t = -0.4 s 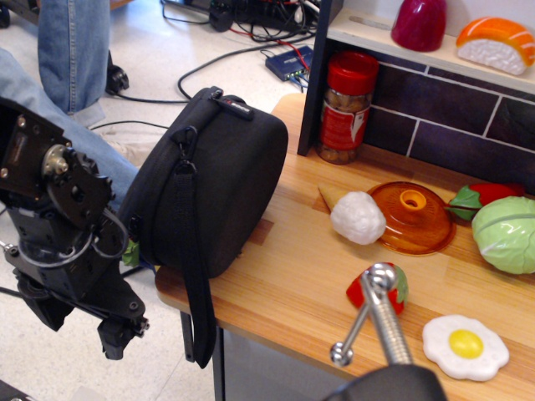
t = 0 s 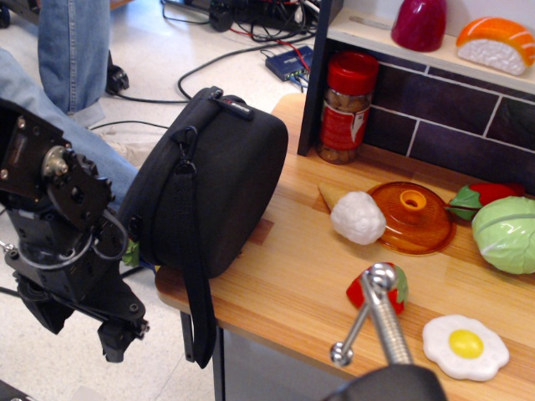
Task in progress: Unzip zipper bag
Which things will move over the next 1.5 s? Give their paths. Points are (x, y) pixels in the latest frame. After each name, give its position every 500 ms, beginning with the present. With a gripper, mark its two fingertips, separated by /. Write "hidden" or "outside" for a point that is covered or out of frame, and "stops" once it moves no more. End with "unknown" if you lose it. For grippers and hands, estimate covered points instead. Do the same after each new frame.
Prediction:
black robot gripper: (55, 333)/(114, 360) (60, 283)/(114, 314) (87, 262)/(138, 290) (106, 265)/(126, 276)

